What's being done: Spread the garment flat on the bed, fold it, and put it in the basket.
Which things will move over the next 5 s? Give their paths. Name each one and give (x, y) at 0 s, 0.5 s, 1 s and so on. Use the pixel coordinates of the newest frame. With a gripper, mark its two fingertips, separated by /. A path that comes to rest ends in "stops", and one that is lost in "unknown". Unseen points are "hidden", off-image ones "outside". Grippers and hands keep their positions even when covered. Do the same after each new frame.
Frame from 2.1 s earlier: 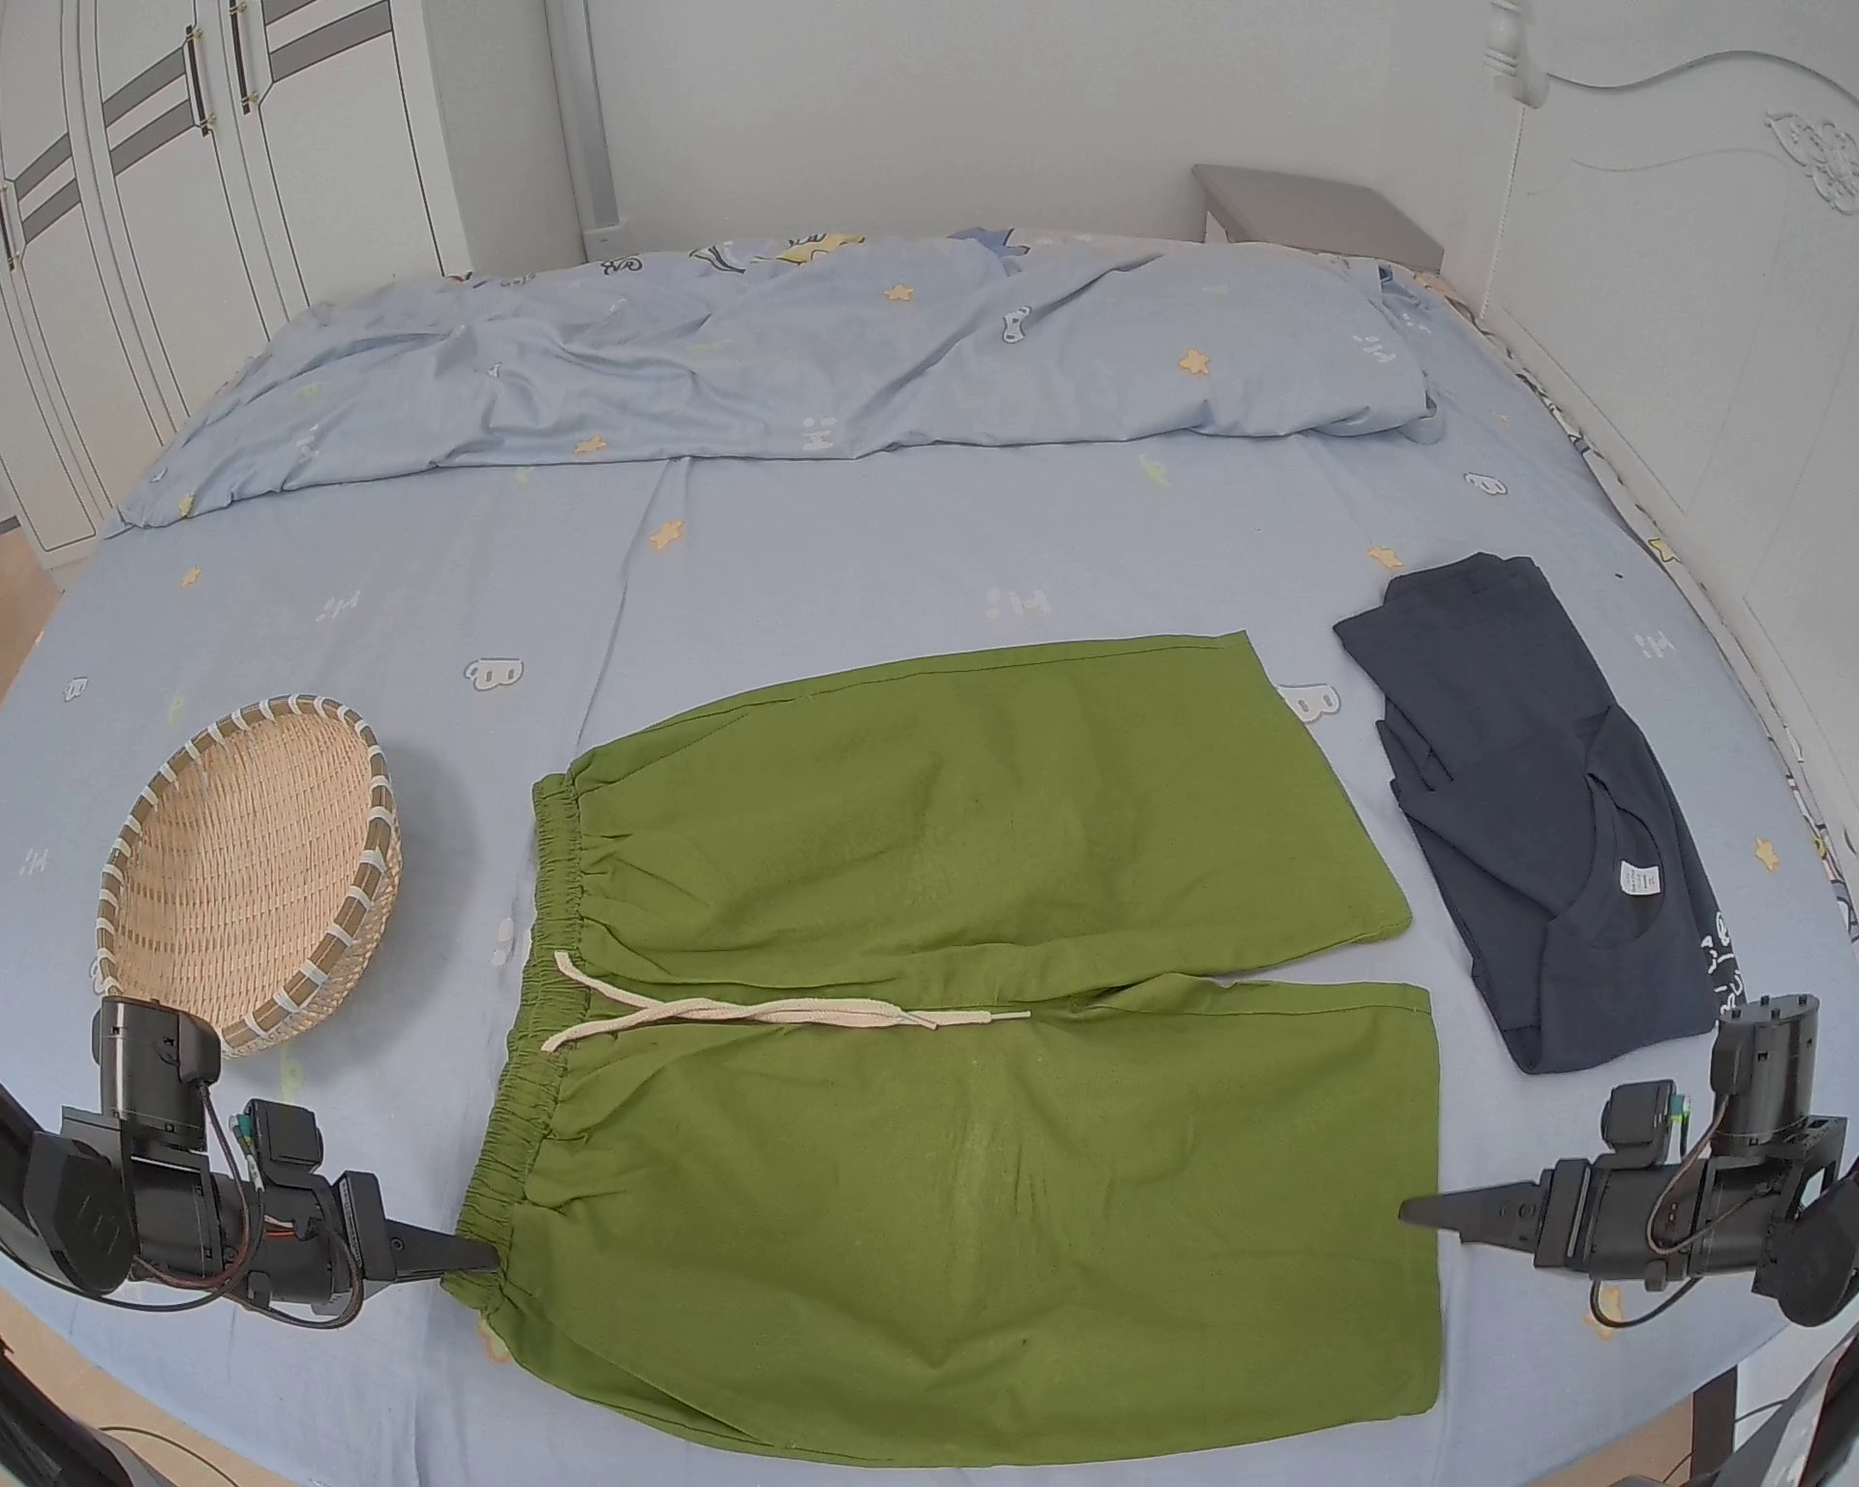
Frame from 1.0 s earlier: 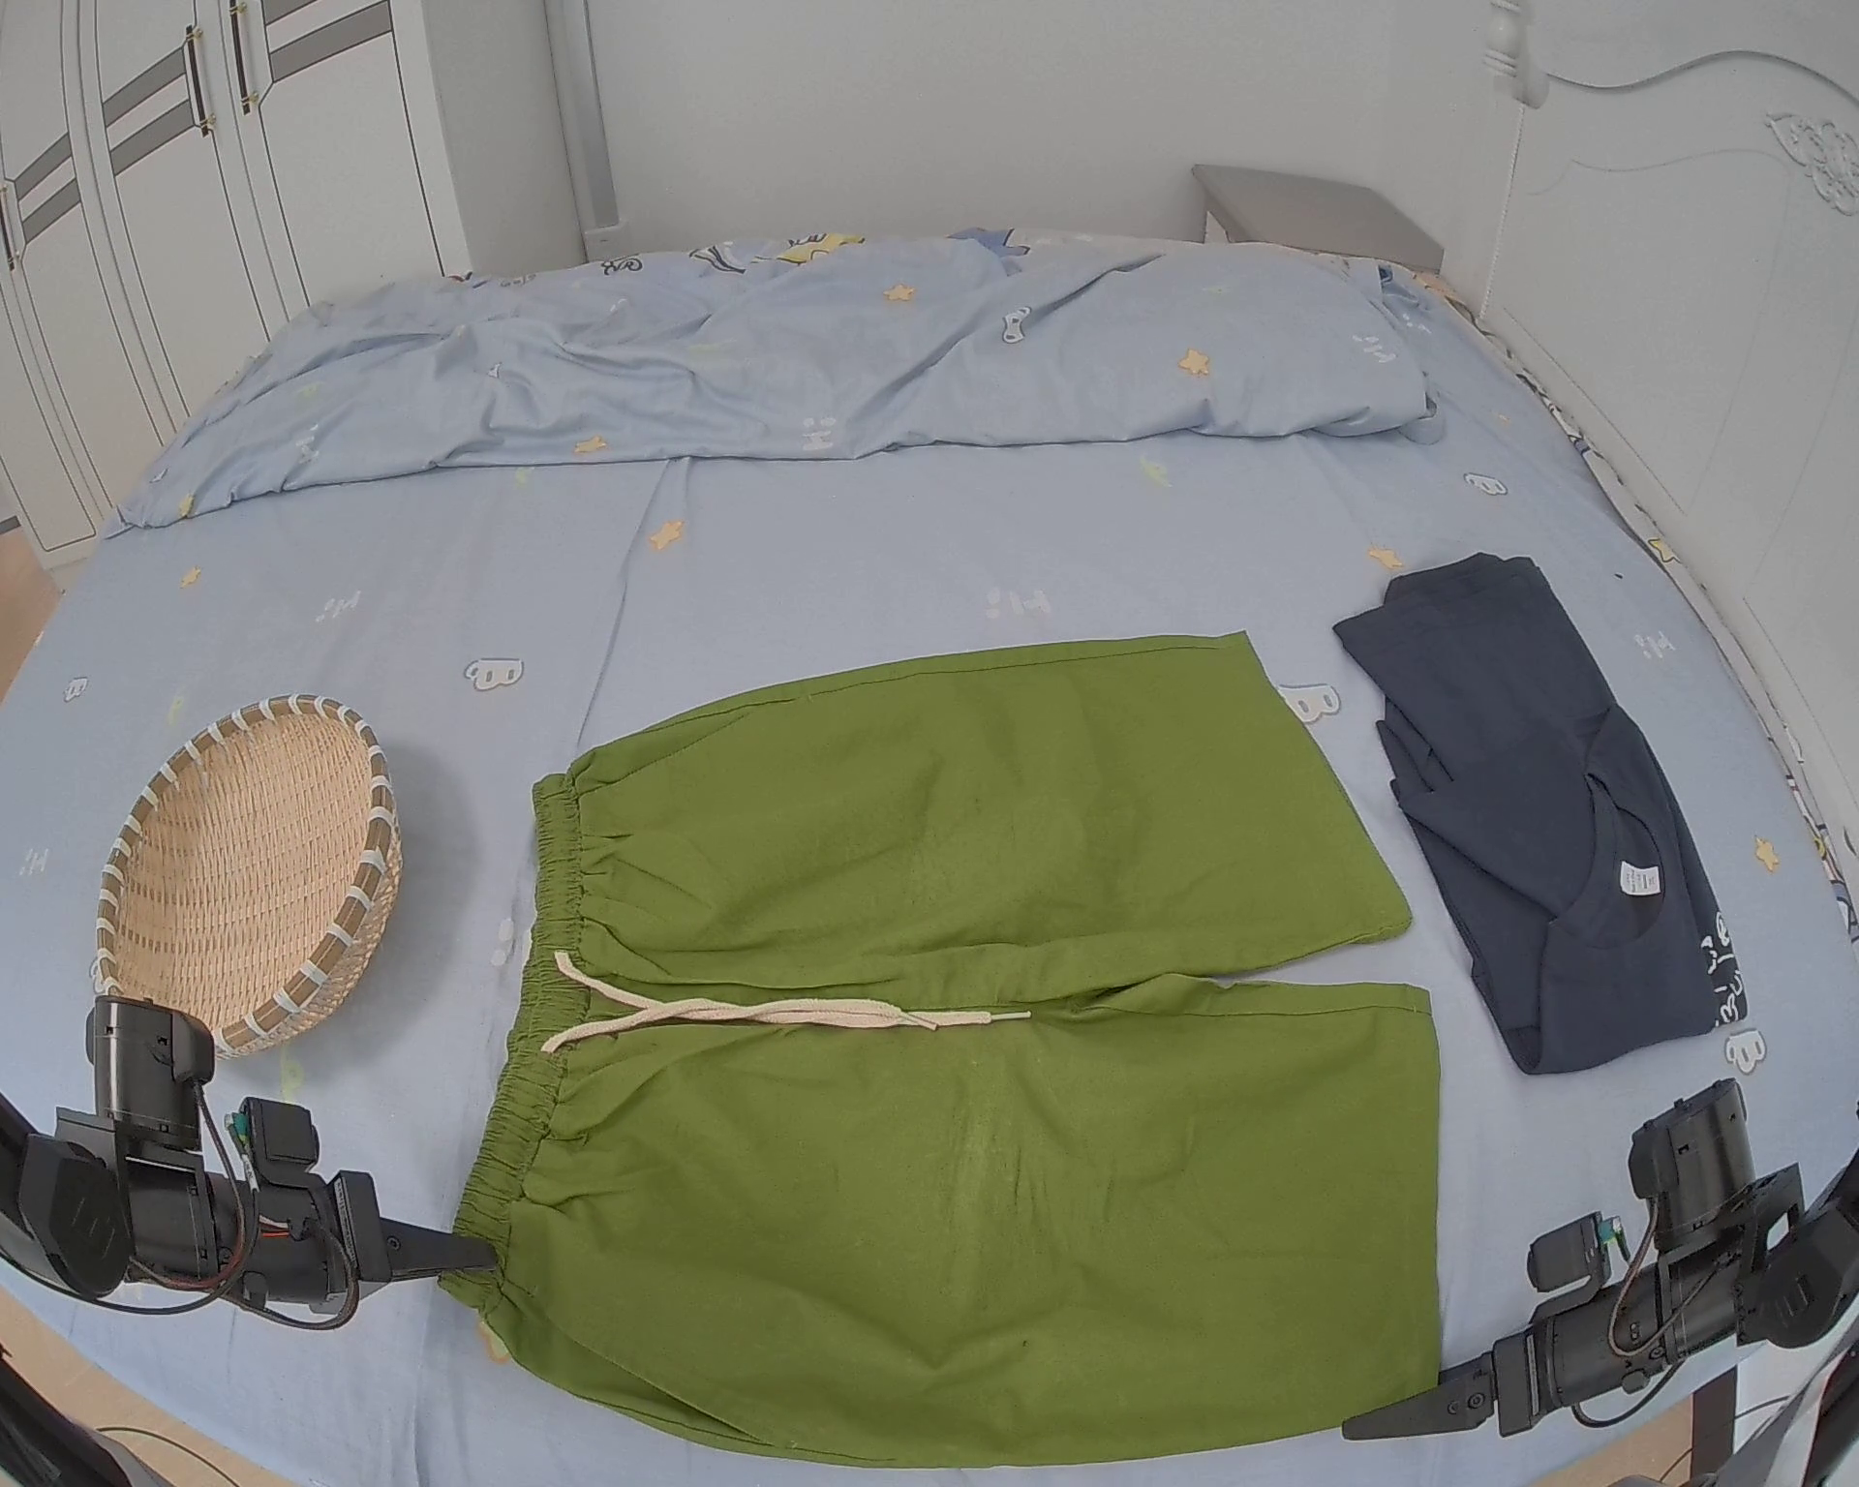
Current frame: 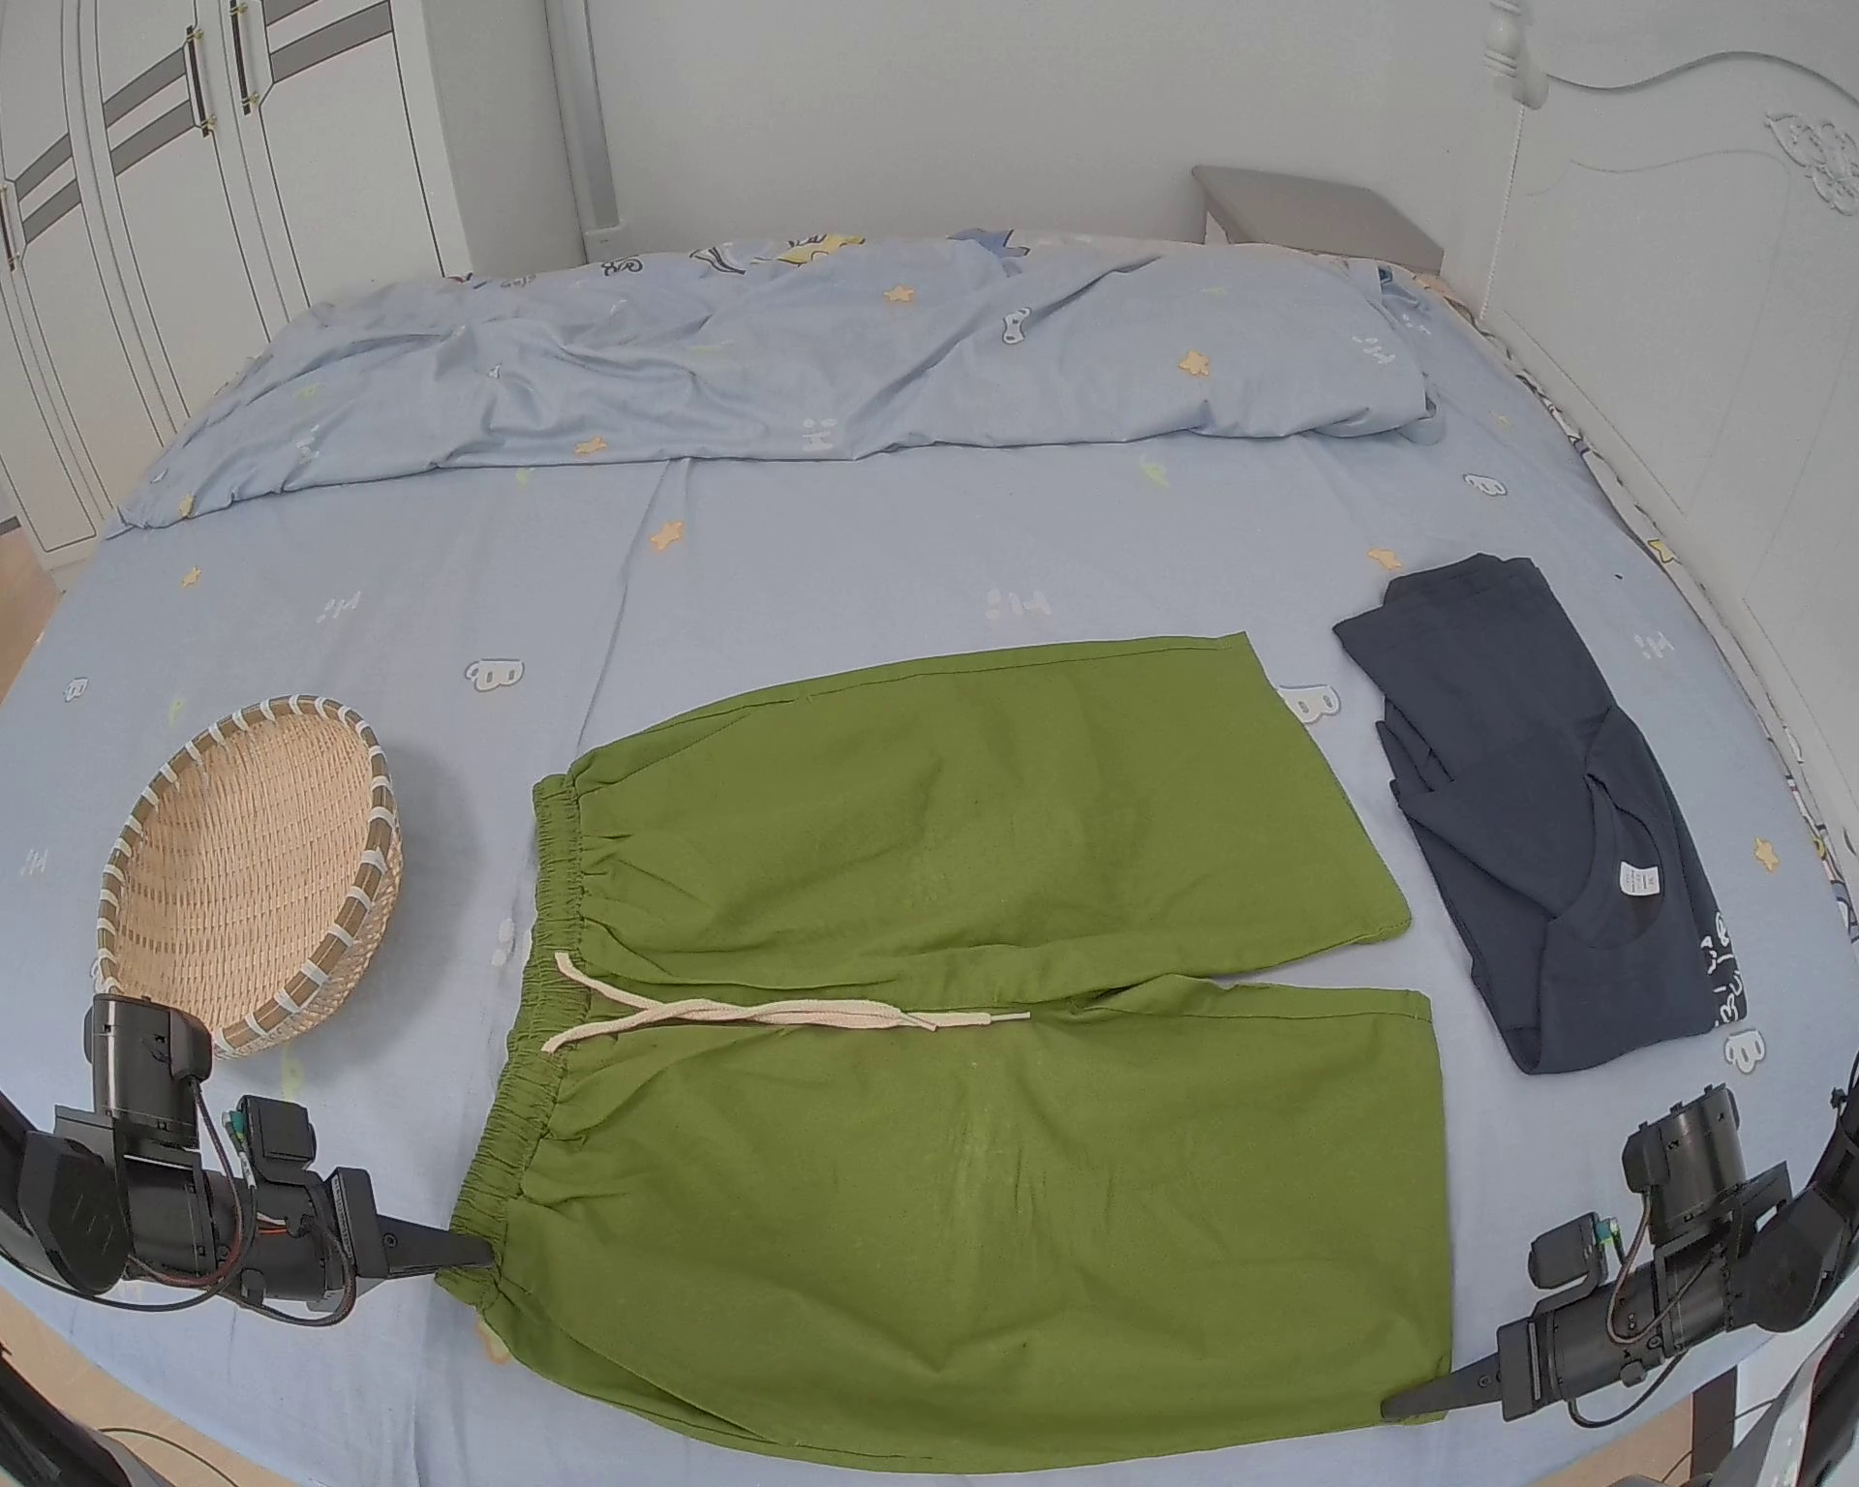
green shorts: (967, 1063) (973, 1005) (978, 947) (984, 885) (999, 841) (1009, 810) (1001, 805) (986, 812) (977, 824) (956, 842) (952, 836)
robot's left gripper: (471, 1242)/(477, 1239) (470, 1238)/(476, 1234) (439, 1062)/(445, 1054) (514, 834)/(520, 823) (511, 773)/(517, 762) (490, 776)/(495, 766) (482, 756)/(487, 746) (496, 756)/(501, 746) (504, 770)/(518, 742) (529, 810)/(580, 708) (563, 717)/(613, 615)
robot's right gripper: (1377, 1411)/(1382, 1409) (1401, 1382)/(1406, 1380) (1424, 1105)/(1428, 1105) (1406, 736)/(1410, 739) (1335, 615)/(1340, 619) (1338, 583)/(1343, 586) (1336, 560)/(1340, 563) (1318, 587)/(1323, 589) (1286, 613)/(1302, 619) (1247, 631)/(1306, 652) (1260, 620)/(1317, 642)

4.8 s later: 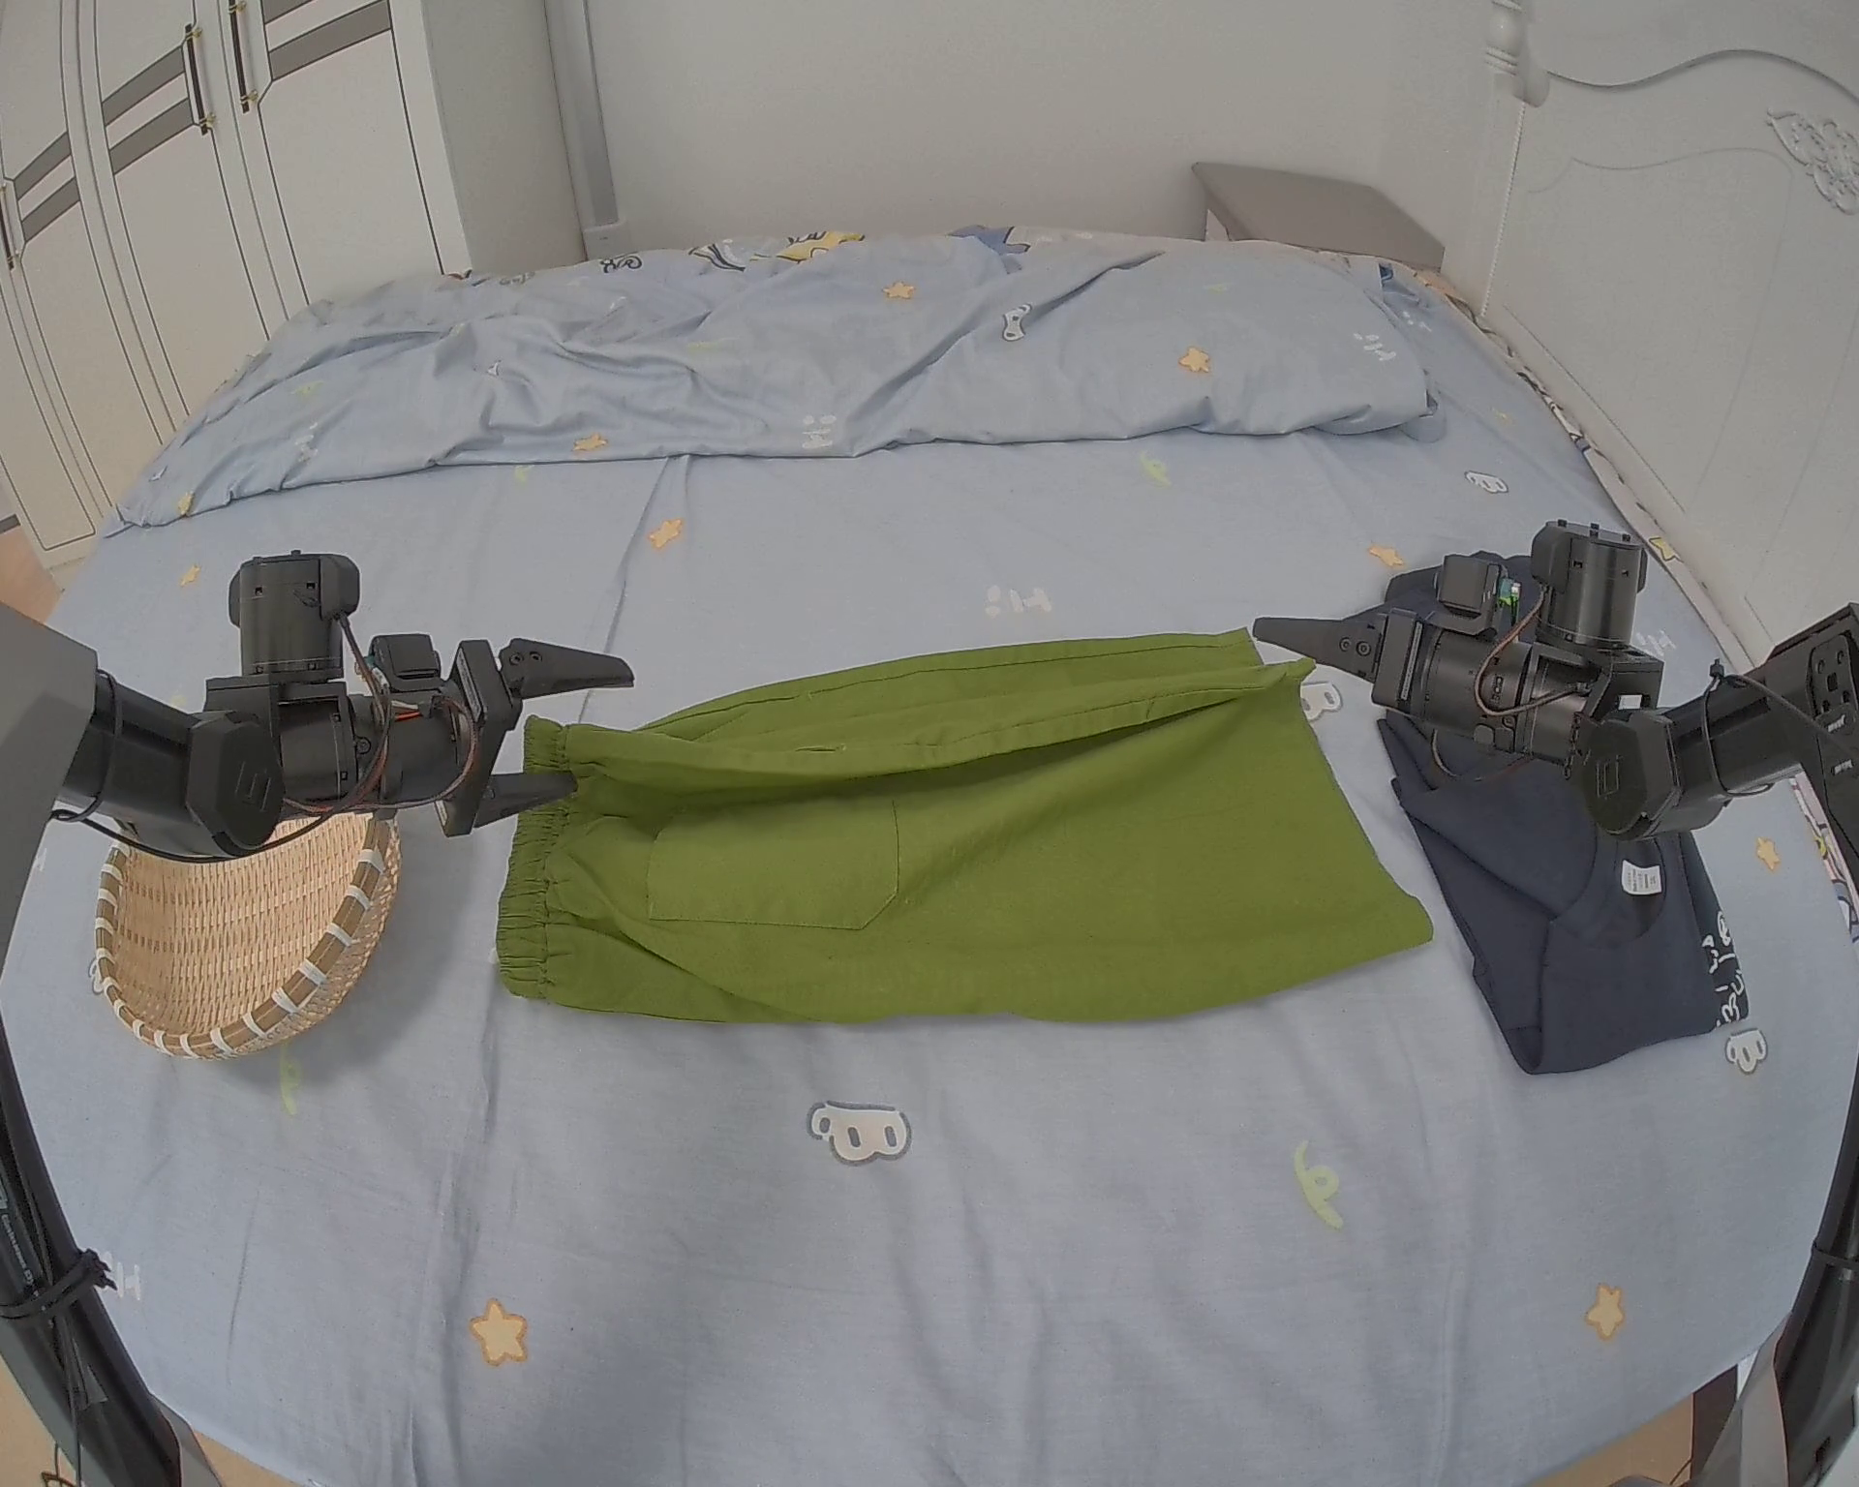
green shorts: (956, 842) (947, 828) (947, 828) (947, 828) (947, 828) (946, 828) (940, 828) (934, 826) stops
robot's left gripper: (566, 771)/(617, 669) (542, 693)/(581, 583) (514, 736)/(547, 621) (517, 879)/(562, 788) (518, 902)/(563, 815) (556, 902)/(602, 818) (590, 882)/(596, 866) (562, 839)/(568, 821) (549, 817)/(554, 800) stops
robot's right gripper: (1251, 633)/(1309, 655) (1269, 604)/(1326, 625) (1277, 594)/(1334, 616) (1288, 586)/(1343, 607) (1285, 586)/(1340, 606) (1283, 586)/(1339, 606) (1300, 621)/(1357, 648) (1345, 738)/(1405, 775) (1293, 840)/(1359, 865) (1252, 875)/(1309, 902) (1272, 878)/(1304, 901)

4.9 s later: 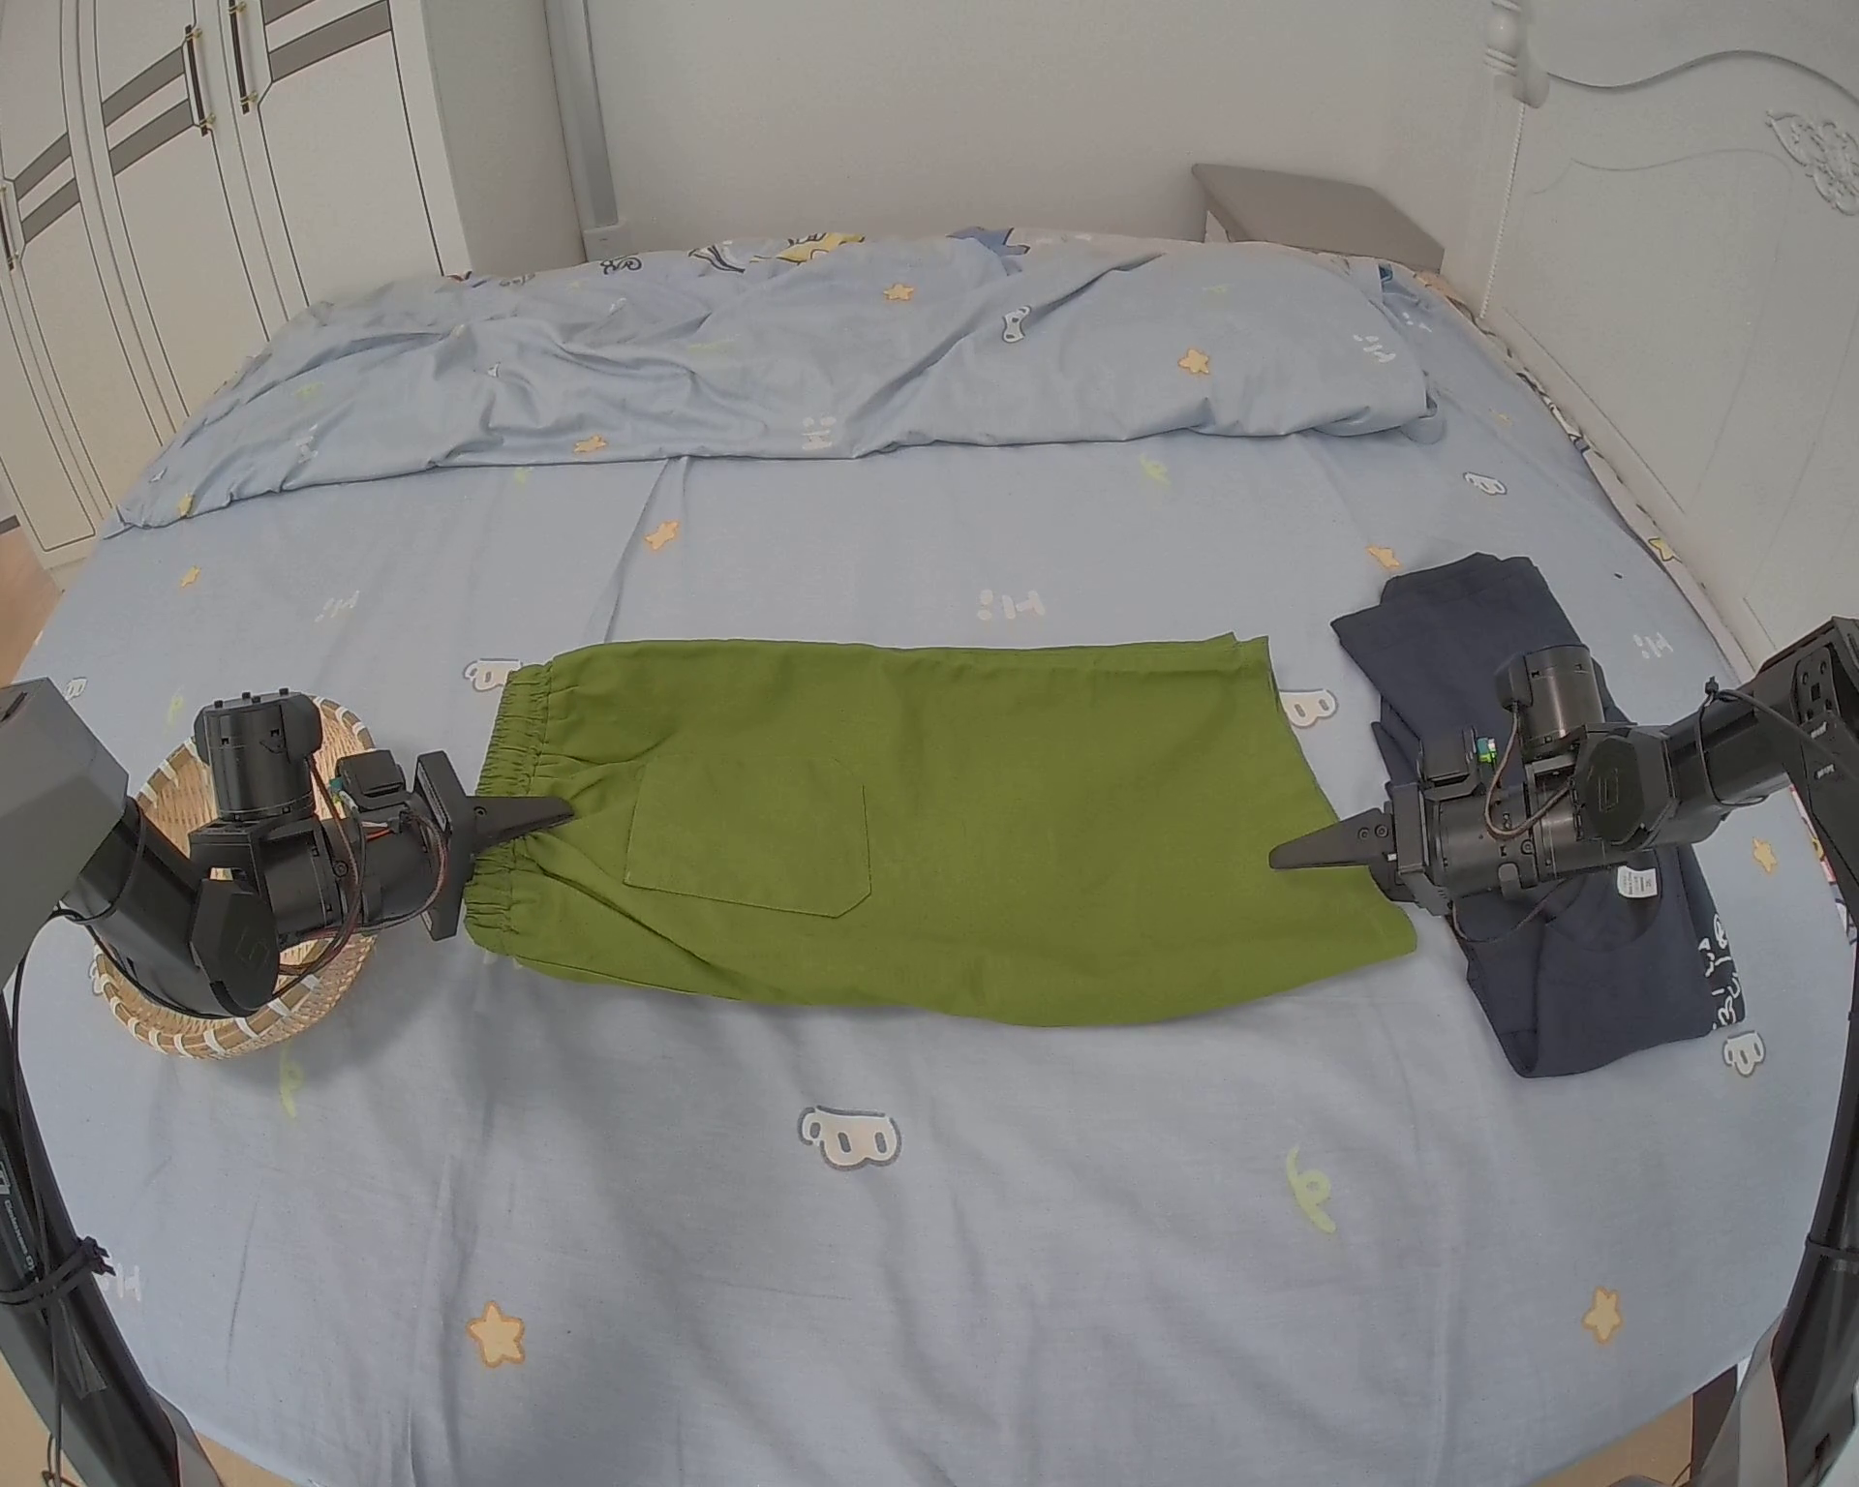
green shorts: (921, 825) (928, 854) (935, 883) (953, 1080) (924, 1191) (823, 1190) (709, 1169) (721, 1152) (796, 1153) (890, 1180) (930, 1216)
robot's left gripper: (549, 819)/(554, 802) (545, 858)/(554, 842) (504, 899)/(514, 883) (474, 1090)/(487, 1079) (441, 1181)/(454, 1174) (354, 1117)/(368, 1111) (229, 1032)/(245, 1029) (320, 977)/(341, 976) (557, 965)/(589, 970) (882, 1070)/(923, 1073) (948, 1145)/(1140, 1153)
robot's right gripper: (1265, 874)/(1305, 904) (1291, 881)/(1295, 884) (1341, 924)/(1345, 928) (1390, 1173)/(1393, 1175) (1383, 1285)/(1392, 1283) (1389, 1179)/(1428, 1182) (1468, 875)/(1496, 916) (1491, 831)/(1522, 866) (1458, 858)/(1512, 878) (1432, 880)/(1492, 899) (1419, 892)/(1482, 911)

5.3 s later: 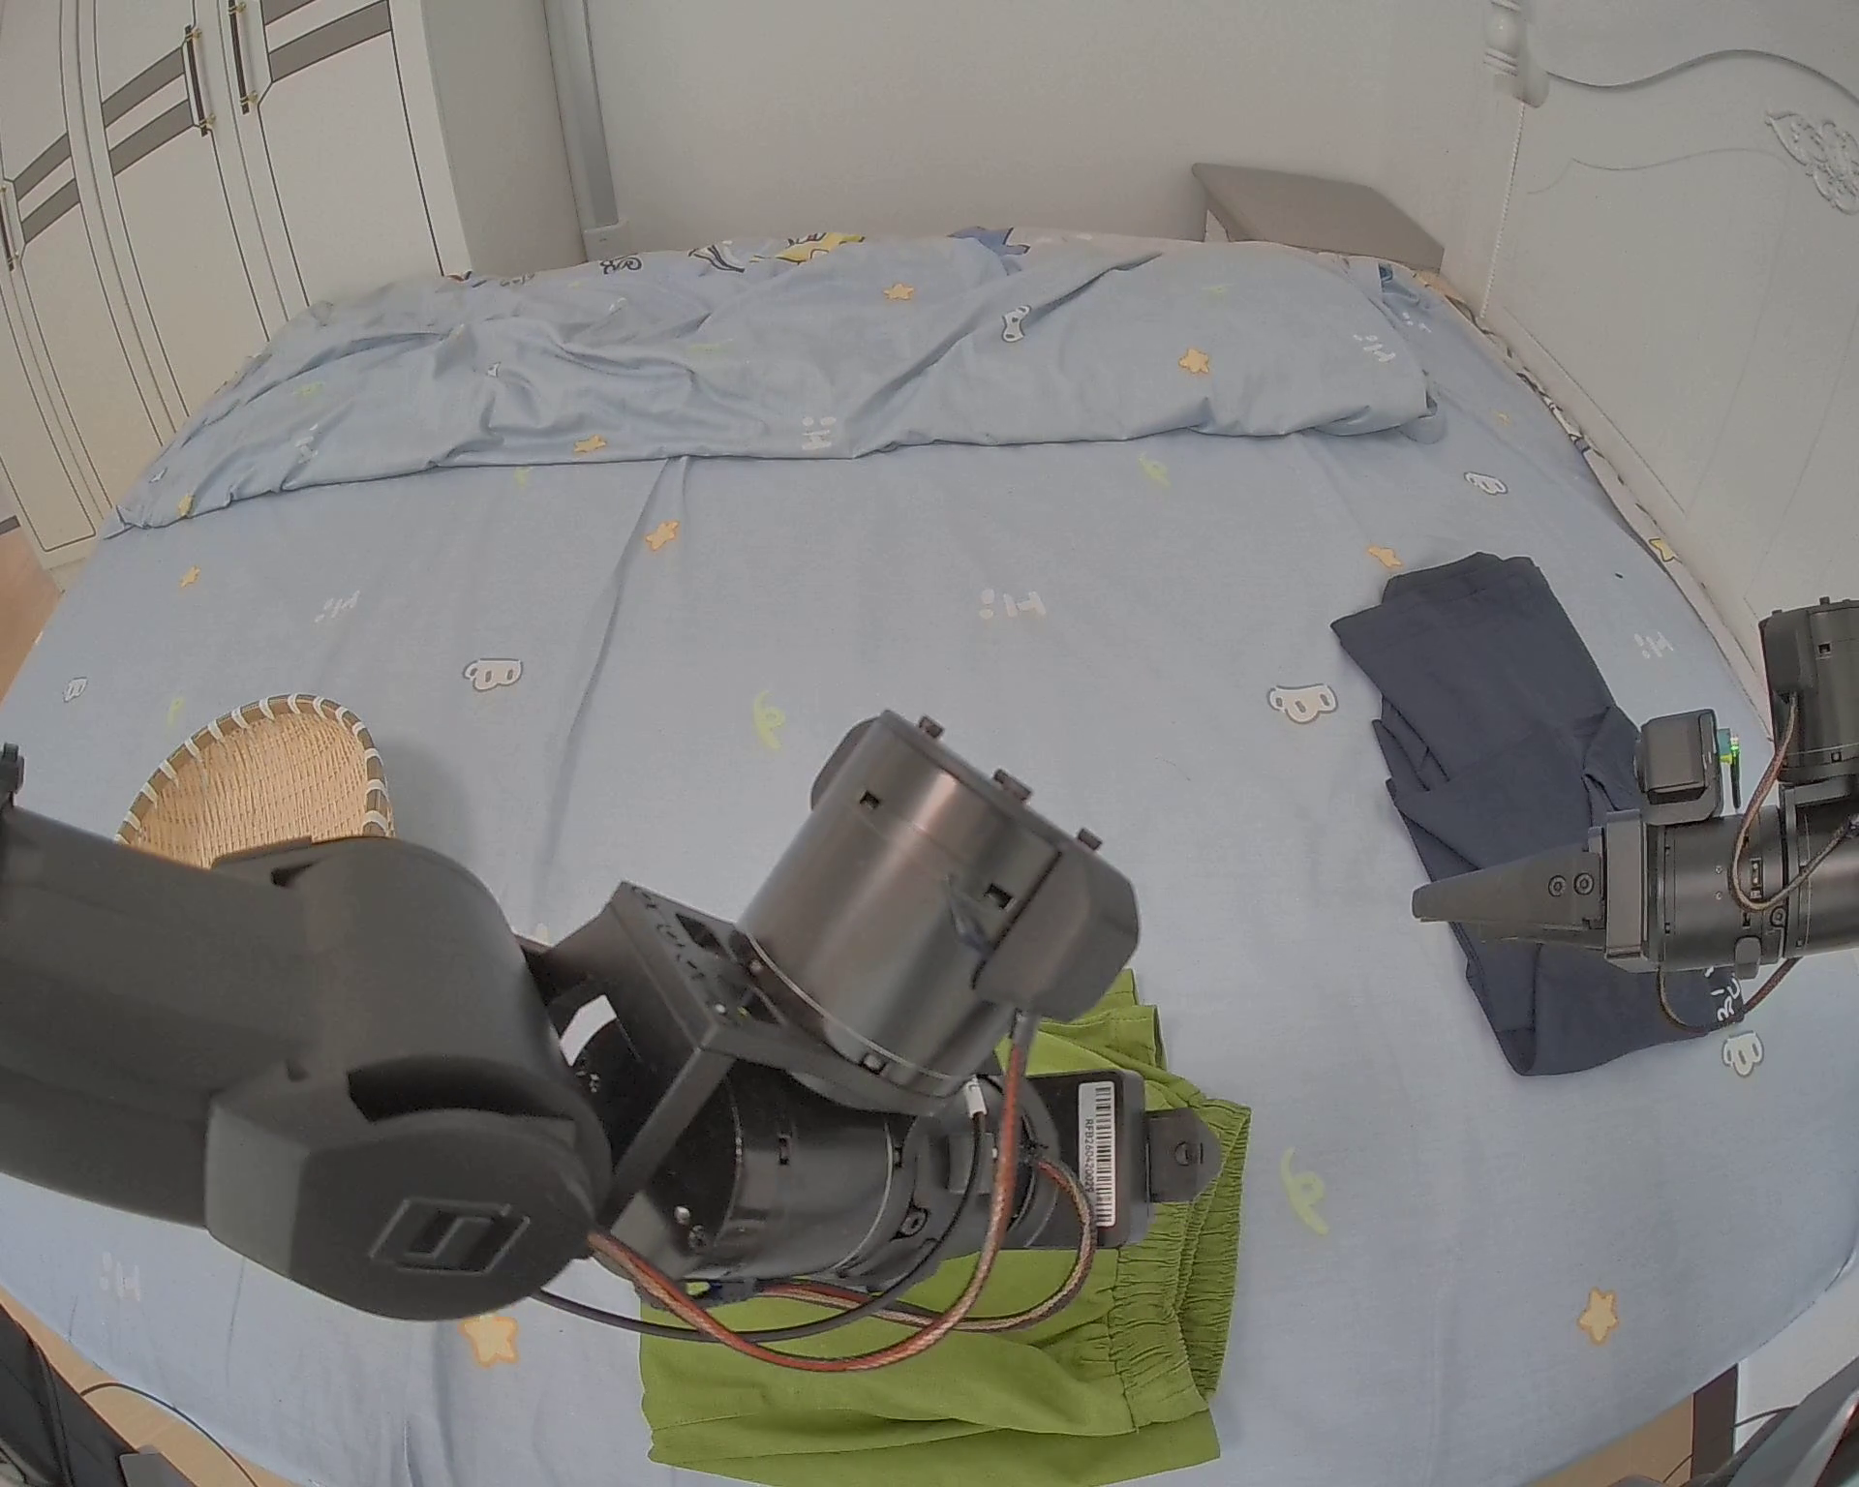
green shorts: (935, 1229) (935, 1229) (935, 1229) (937, 1229) (891, 1187) (814, 1119) (754, 1068) (722, 1043) (696, 1013) (655, 936) (567, 841)
robot's left gripper: (968, 1152)/(1200, 1140) (715, 1104)/(872, 1042) (604, 1190)/(702, 1154) (733, 1267)/(845, 1237) (801, 1255)/(880, 1221) (716, 1114)/(723, 1107) (612, 1014)/(619, 1005) (592, 983)/(600, 973) (616, 992)/(624, 983) (628, 879)/(637, 872) (510, 698)/(520, 692)
robot's right gripper: (1410, 907)/(1473, 923) (1394, 931)/(1457, 940) (1400, 955)/(1458, 953) stops

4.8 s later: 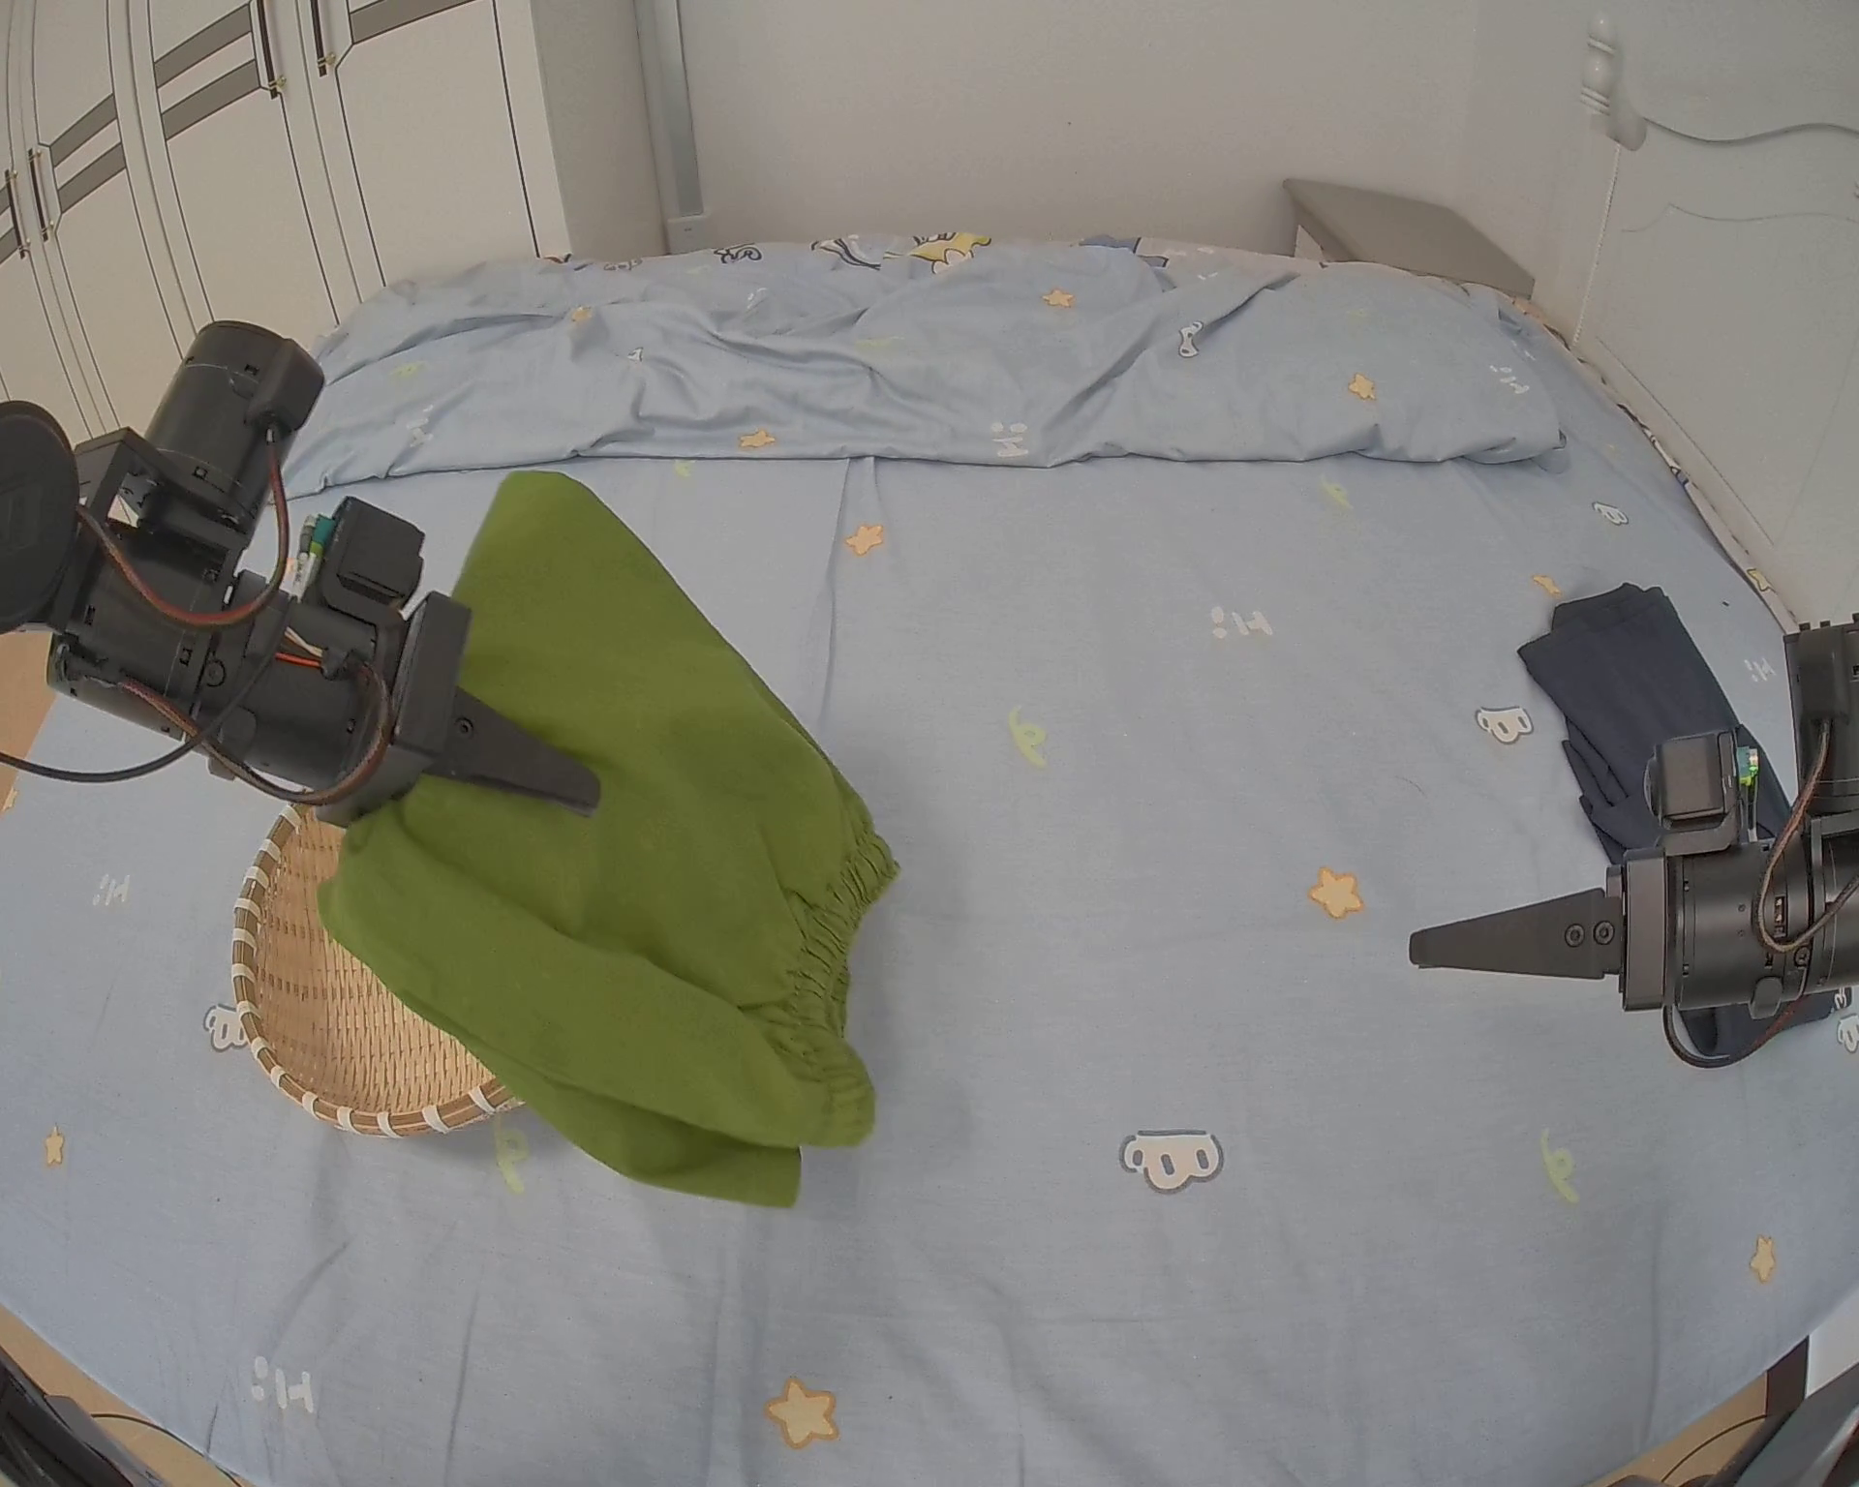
green shorts: (610, 854) (502, 821) (462, 849) (456, 879) stops
robot's left gripper: (575, 776)/(585, 771) (392, 646)/(399, 638) (340, 851)/(346, 843) (357, 936)/(364, 929) (337, 978)/(400, 920) (256, 916)/(351, 842) (255, 826)/(370, 741) (70, 973)/(159, 960) (61, 1218)/(153, 1260) (71, 1233)/(201, 1307) (87, 1247)/(218, 1323)
robot's right gripper: (1407, 952)/(1464, 949) (1411, 948)/(1467, 945) (1417, 955)/(1470, 947) (1409, 972)/(1462, 959) (1409, 972)/(1462, 959) (1409, 972)/(1462, 959) (1470, 953)/(1510, 924) (1660, 1238)/(1685, 1097) (1682, 1407)/(1730, 1254) (1714, 1291)/(1794, 1190) (1751, 1235)/(1844, 1169)

